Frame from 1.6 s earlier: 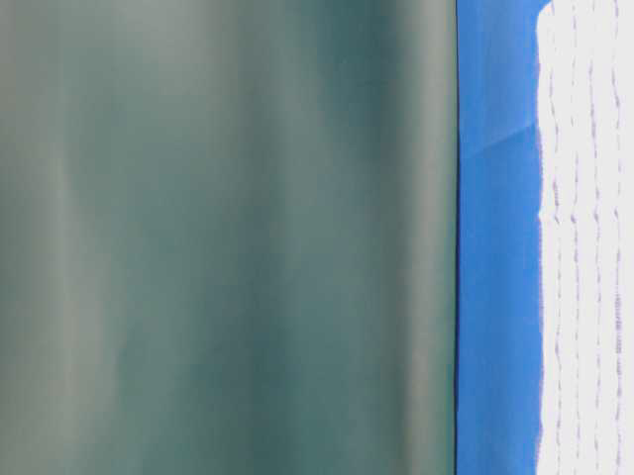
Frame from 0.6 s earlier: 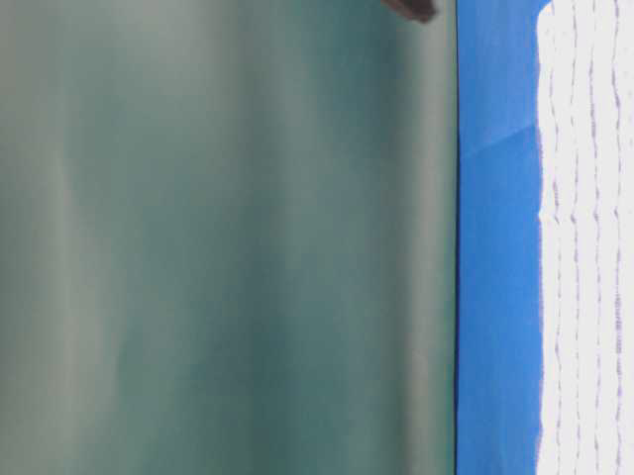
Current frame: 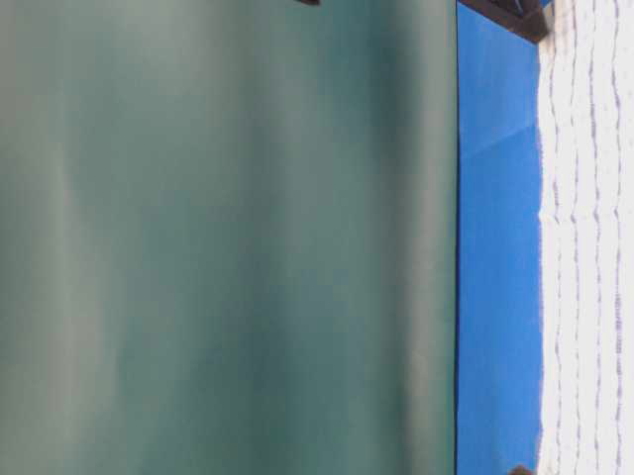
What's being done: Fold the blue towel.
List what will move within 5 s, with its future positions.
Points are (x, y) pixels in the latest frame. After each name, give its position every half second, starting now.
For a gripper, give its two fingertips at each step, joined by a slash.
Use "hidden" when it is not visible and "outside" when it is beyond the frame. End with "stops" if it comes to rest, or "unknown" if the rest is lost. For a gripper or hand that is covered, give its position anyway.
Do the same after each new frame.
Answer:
white towel with blue stripes: (588, 239) (588, 239) (585, 240) (572, 245) (569, 251) (594, 248) (617, 204) (632, 47) stops
left gripper: (527, 470)/(519, 468) (539, 469)/(532, 466) (530, 463)/(522, 458) (485, 460)/(477, 455) (455, 468)/(448, 464) outside outside outside outside outside outside
right gripper: (537, 41)/(547, 33) (539, 46)/(547, 39) (523, 51)/(530, 45) (501, 45)/(508, 39) (505, 33)/(512, 27) outside outside outside outside outside (565, 5)/(572, 0)

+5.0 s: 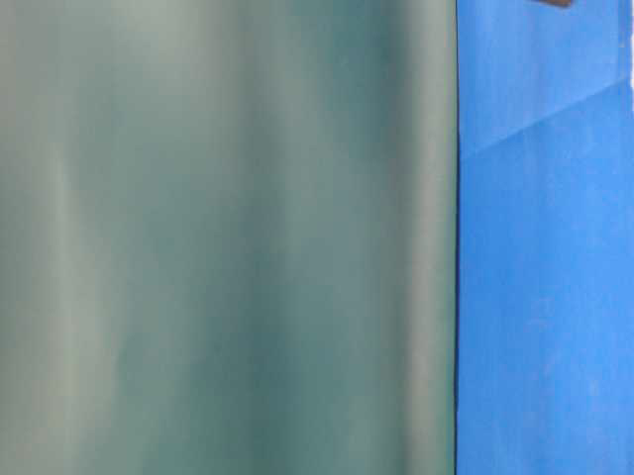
white towel with blue stripes: (632, 47) (631, 106) (629, 165) (589, 226) (556, 232) (536, 199) (518, 118) (509, 58) (535, 96) (568, 177) (570, 218)
left gripper: outside outside outside outside (490, 434)/(481, 427) (460, 245)/(451, 239) (430, 73)/(422, 70) (417, 0)/(409, 0) (484, 44)/(475, 42) (581, 161)/(571, 155) (599, 255)/(584, 246)
right gripper: (565, 5)/(572, 0) outside outside outside (433, 48)/(440, 43) (400, 108)/(406, 102) (371, 128)/(377, 123) (378, 114)/(384, 108) (395, 145)/(401, 139) (414, 220)/(420, 215) (432, 250)/(439, 244)

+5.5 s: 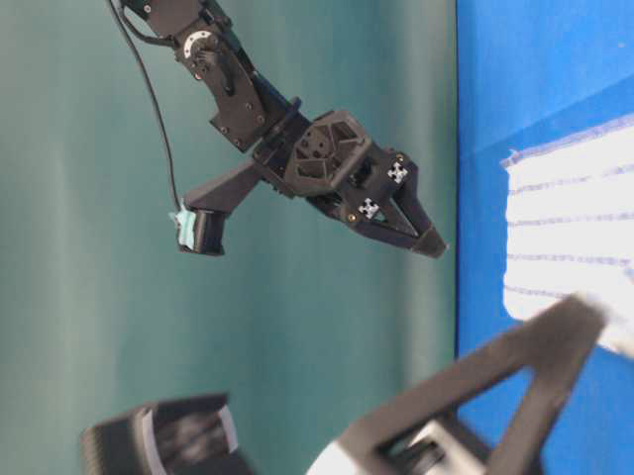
white towel with blue stripes: (577, 236) (577, 236) (577, 236) (577, 236) (577, 236) (576, 236) (572, 236) (568, 236) (553, 236) (543, 236) (536, 235)
left gripper: (601, 313)/(577, 299) (509, 420)/(490, 406) (481, 387)/(464, 377) (453, 354)/(438, 347) (460, 325)/(447, 320) (521, 309)/(509, 301) (523, 308)/(515, 302) (520, 305)/(514, 299) (482, 303)/(476, 298) (464, 313)/(457, 308) (459, 326)/(451, 320)
right gripper: (438, 256)/(446, 247) (408, 210)/(416, 202) (417, 184)/(425, 176) (427, 157)/(435, 149) (455, 153)/(463, 145) (507, 183)/(517, 174) (516, 180)/(523, 173) (513, 183)/(520, 177) (478, 185)/(485, 179) (471, 172)/(478, 166) (480, 148)/(488, 142)

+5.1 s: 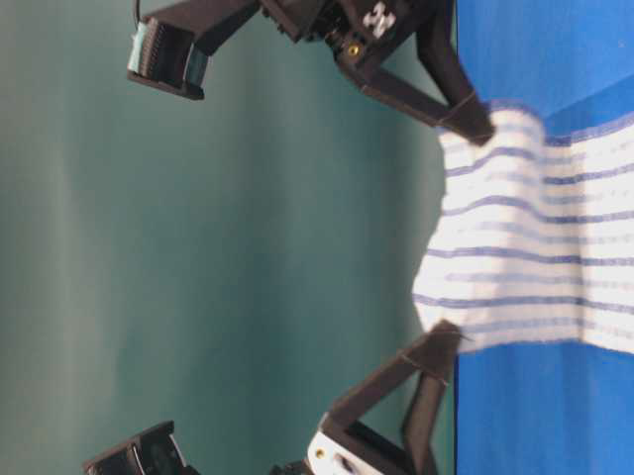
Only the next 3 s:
white towel with blue stripes: (535, 235) (580, 214) (608, 213) (608, 221) stops
left gripper: (458, 330)/(450, 324) (589, 345)/(581, 338) (632, 371)/(631, 364) (586, 397)/(583, 388) (469, 442)/(459, 430) outside outside
right gripper: (482, 142)/(490, 136) (558, 118)/(569, 109) (617, 108)/(627, 97) (578, 102)/(588, 81) (457, 91)/(474, 50) outside outside

